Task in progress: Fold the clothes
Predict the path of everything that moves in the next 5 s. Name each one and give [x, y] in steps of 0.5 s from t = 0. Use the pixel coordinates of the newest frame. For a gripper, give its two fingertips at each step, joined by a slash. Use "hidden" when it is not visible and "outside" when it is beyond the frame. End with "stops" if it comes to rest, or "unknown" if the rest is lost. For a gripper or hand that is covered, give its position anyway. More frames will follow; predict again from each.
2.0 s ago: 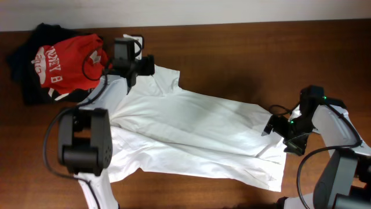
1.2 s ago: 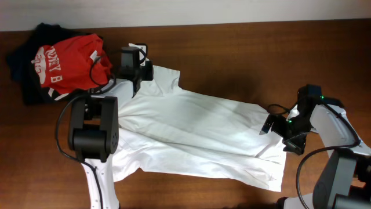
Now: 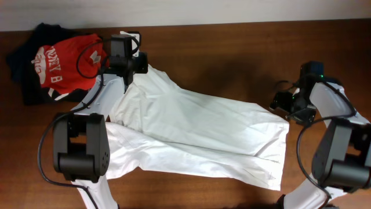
white t-shirt: [183, 132] [183, 132] [183, 132] [183, 132] [183, 132] [184, 133] [186, 136] [185, 144] [183, 149] [182, 150] [181, 151]
robot's left gripper: [139, 57]/[139, 57] [137, 57]/[137, 57] [138, 57]/[138, 57] [143, 58]/[143, 58] [143, 58]/[143, 58] [139, 57]/[139, 57] [134, 80]/[134, 80] [114, 106]/[114, 106] [103, 126]/[103, 126] [91, 144]/[101, 140] [123, 128]/[123, 128]
robot's right gripper: [273, 109]/[296, 122] [277, 112]/[288, 118] [279, 115]/[279, 115] [274, 109]/[283, 114] [266, 114]/[274, 117] [274, 116]/[275, 117] [279, 120]/[279, 120] [281, 136]/[281, 136] [274, 146]/[274, 146] [264, 149]/[280, 158] [264, 145]/[264, 145]

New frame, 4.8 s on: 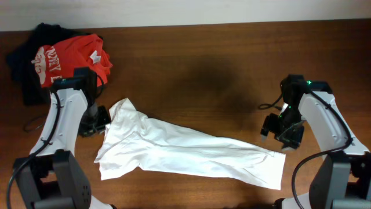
white t-shirt: [181, 151] [181, 151] [180, 152] [163, 147] [145, 143] [144, 142] [159, 141] [162, 141] [163, 142] [175, 140] [162, 143]
robot's left gripper: [95, 136]/[99, 135] [138, 138]/[138, 138] [136, 143]/[136, 143] [102, 143]/[102, 143] [94, 148]/[95, 147] [95, 149]/[95, 149] [83, 143]/[89, 138] [75, 150]/[98, 130] stops
robot's right gripper: [263, 140]/[281, 149] [251, 161]/[251, 161] [244, 156]/[248, 158] [243, 119]/[244, 119] [222, 136]/[223, 136] [230, 142]/[231, 142] [251, 116]/[277, 122] [251, 124]/[272, 135] [254, 136]/[255, 136] [263, 127]/[263, 127] [207, 132]/[207, 132]

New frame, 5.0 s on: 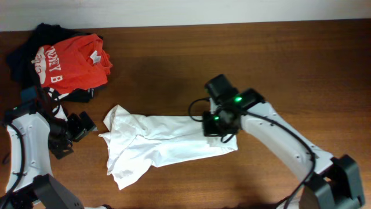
robot's right gripper: [207, 132]/[207, 132] [180, 142]/[190, 142] [202, 138]/[203, 138] [200, 133]/[200, 133] [181, 131]/[181, 131] [198, 131]/[201, 131] [174, 154]/[177, 154] [185, 127]/[187, 127] [183, 131]/[184, 131] [216, 123]/[217, 123] [218, 139]/[218, 139]

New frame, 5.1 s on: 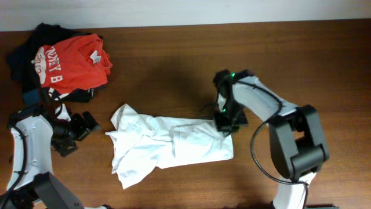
white t-shirt: [165, 143] [165, 143] [165, 143] [164, 143] [159, 142] [172, 139] [191, 141] stops
robot's left gripper: [79, 148]/[101, 128] [92, 131]/[111, 117] [103, 141]/[120, 130] [133, 142]/[133, 142] [115, 130]/[115, 130] [164, 125]/[164, 125] [202, 135]/[208, 136] [227, 138]/[244, 143] [159, 121]/[181, 117] [194, 124]/[194, 124] [226, 127]/[234, 128]
robot's right gripper: [224, 136]/[224, 136] [266, 100]/[294, 109] [274, 103]/[302, 115] stops

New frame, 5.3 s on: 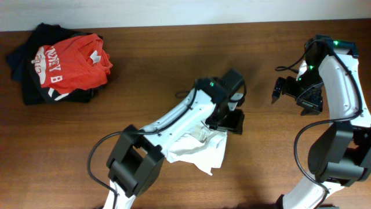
robot's left gripper: [228, 130]/[242, 133] [183, 109]/[202, 114] [164, 144]/[182, 148] [196, 160]/[196, 160] [211, 186]/[211, 186] [201, 142]/[215, 149] [219, 153]/[219, 153] [221, 152]/[228, 156] [204, 161]/[218, 167] [215, 165]/[216, 165] [233, 164]/[235, 165]

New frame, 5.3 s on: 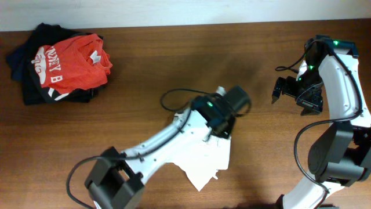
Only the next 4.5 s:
white t-shirt: [198, 146] [201, 147] [203, 147] [203, 147] [209, 149] [181, 111] [125, 66] [85, 50] [69, 51] [69, 54]
robot's left gripper: [215, 126]/[220, 128] [232, 138]/[236, 140] [226, 124]/[251, 135] [159, 109]/[180, 110] [192, 137]/[199, 138] [174, 105]/[175, 105] [112, 68]/[113, 68] [82, 33]/[83, 33] [38, 57]/[50, 52] [48, 39]/[49, 38]

